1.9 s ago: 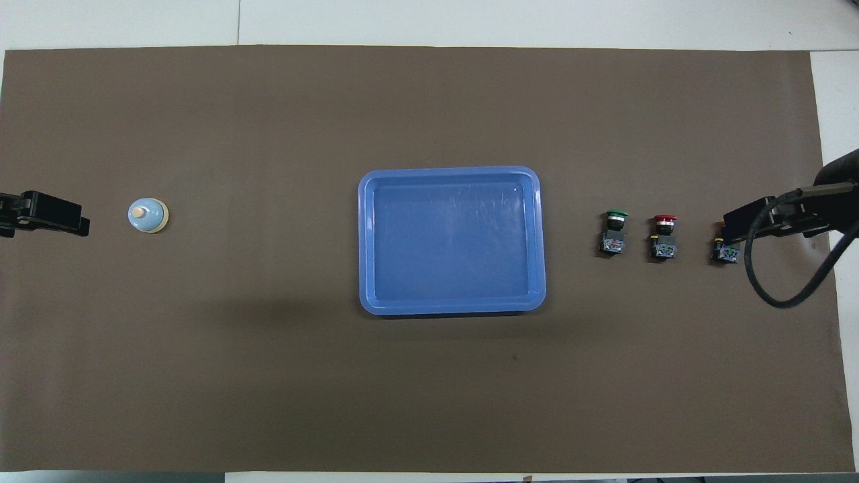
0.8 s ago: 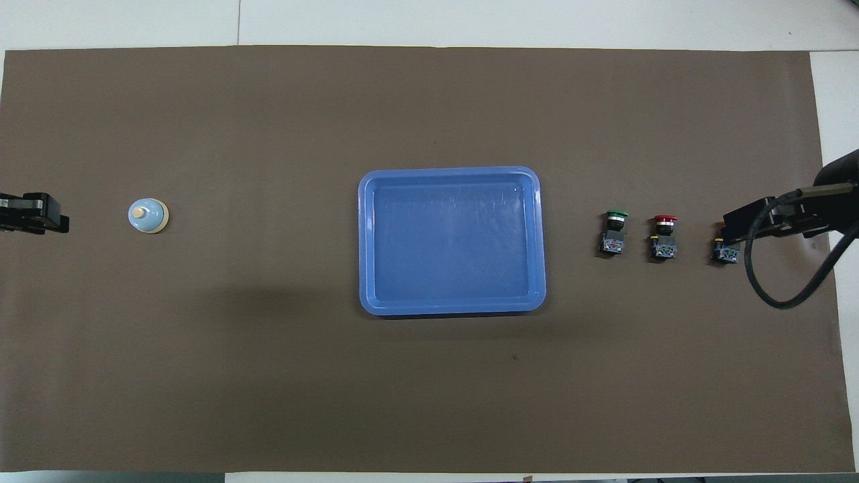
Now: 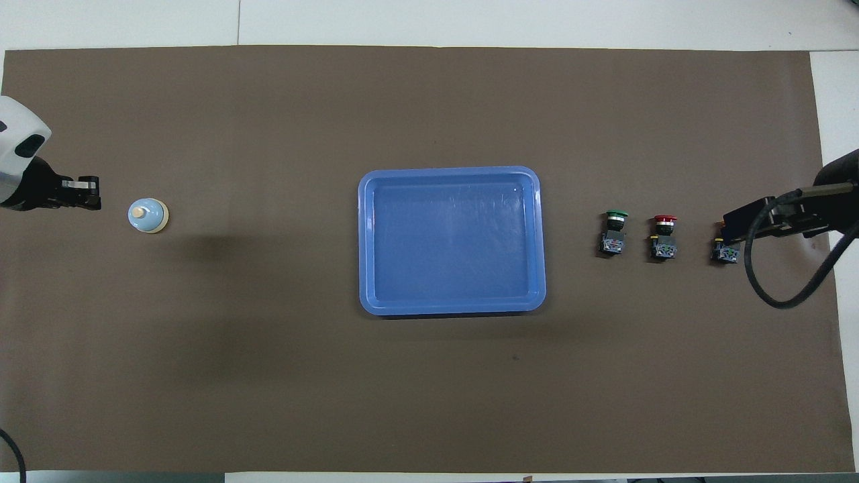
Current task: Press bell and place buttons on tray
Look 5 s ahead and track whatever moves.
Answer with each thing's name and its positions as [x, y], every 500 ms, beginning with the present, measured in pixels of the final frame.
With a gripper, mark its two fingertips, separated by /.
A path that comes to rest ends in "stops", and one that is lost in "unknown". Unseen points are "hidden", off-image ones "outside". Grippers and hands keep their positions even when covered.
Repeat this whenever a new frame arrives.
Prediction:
robot's left gripper: [96, 195]/[96, 195] [114, 203]/[113, 203] [129, 212]/[129, 212] [95, 198]/[73, 200] [51, 243]/outside [59, 244]/outside [60, 242]/outside [80, 239]/[11, 240] [82, 232]/[11, 234] stops
robot's right gripper: [806, 229]/[730, 236] [806, 229]/[730, 236] [808, 229]/[732, 235] [808, 229]/[732, 235] [784, 223]/[711, 230] [673, 226]/[615, 228] [638, 241]/[589, 241] [640, 245]/[593, 240] [626, 247]/[593, 243] [618, 241]/[596, 239] [542, 244]/[519, 243]

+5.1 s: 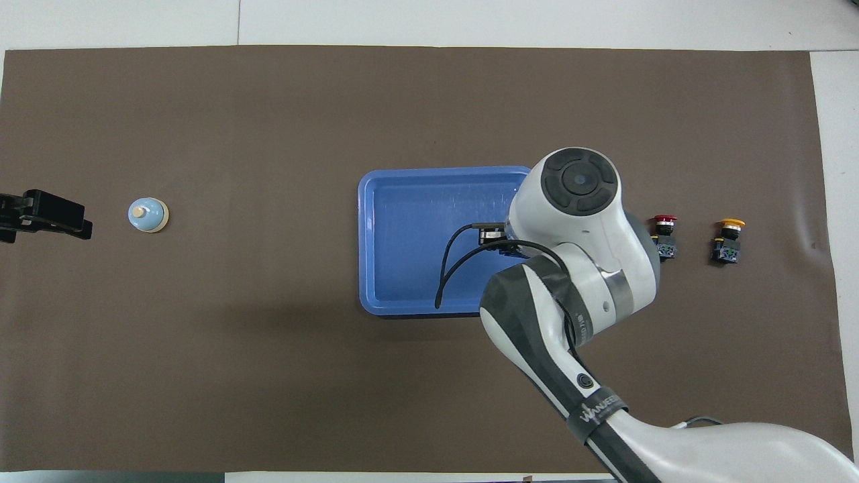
red push button: [663, 237] [663, 237] [663, 237] hidden [663, 237] [663, 237] [660, 236] [647, 231] [578, 220] hidden hidden
robot's right gripper: [529, 248]/[507, 247] [515, 251]/[494, 249] [539, 243]/[503, 237] [658, 220]/[604, 214] [709, 239]/[660, 234] [708, 242]/[660, 238] [690, 244]/[650, 242] [664, 243]/[643, 242] [576, 224]/[552, 224] [491, 240]/[470, 241] [478, 240]/[457, 241]

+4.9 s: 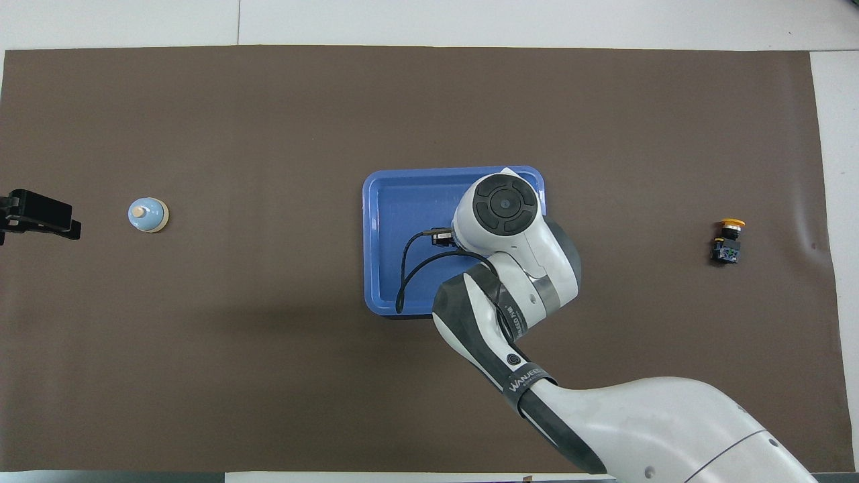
yellow push button: [729, 241] [729, 241] hidden [729, 241] [729, 241] [729, 241] [728, 240] [689, 231] [577, 213] hidden hidden
robot's right gripper: [480, 239]/[459, 240] [489, 241]/[450, 239] [597, 214]/[542, 208] [744, 216]/[690, 215] [778, 240]/[728, 240] [766, 248]/[717, 248] [748, 249]/[723, 249] [730, 236]/[709, 237] [604, 213]/[581, 214] [468, 246]/[445, 245] [435, 238]/[414, 238]

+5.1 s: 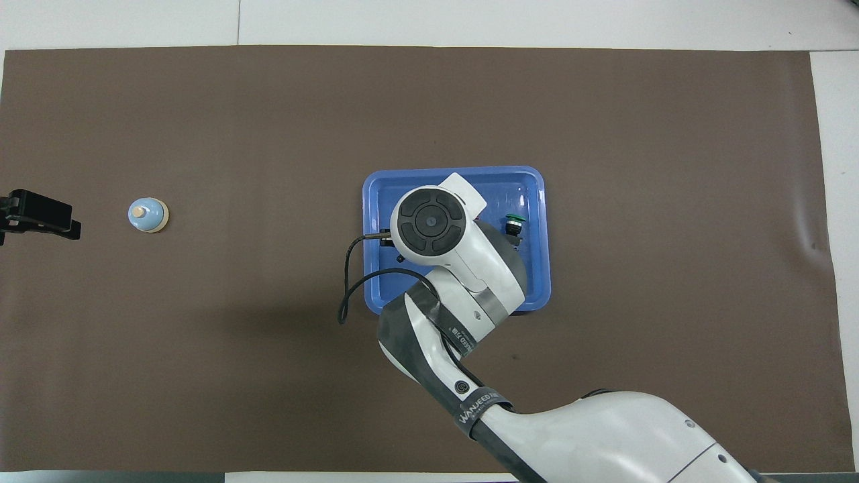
robot's left gripper: [67, 230]/outside [67, 230]/outside [67, 230]/outside [67, 230]/outside [67, 230]/outside [67, 230]/outside [67, 230]/outside [67, 230]/outside [56, 214]/[22, 218] [86, 199]/[85, 200] [120, 204]/[119, 204]
robot's right gripper: [434, 237]/[413, 237] [443, 238]/[411, 236] [551, 214]/[498, 202] [704, 216]/[640, 218] [828, 243]/[752, 250] [810, 223]/[733, 234] [809, 223]/[732, 234] [803, 224]/[726, 235] stops

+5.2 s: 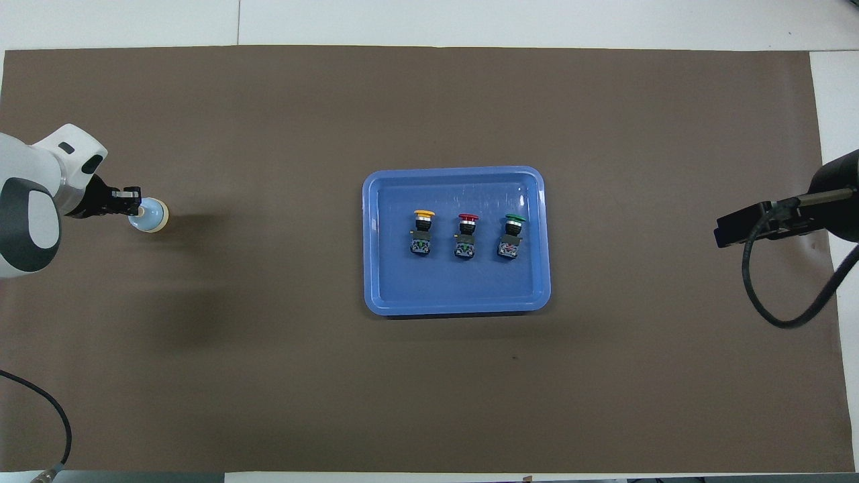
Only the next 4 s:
robot's left gripper: [129, 206]/[129, 206] [116, 199]/[108, 200] [96, 226]/[33, 231] [80, 245]/[12, 251] [85, 244]/[18, 249] [83, 239]/[16, 245] [84, 230]/[16, 235] [83, 218]/[15, 224] [83, 217]/[15, 224]
robot's right gripper: [800, 226]/[724, 237] [800, 226]/[724, 237] [800, 226]/[724, 237] [769, 229]/[694, 244] [794, 229]/[718, 240] [804, 228]/[728, 237] stops

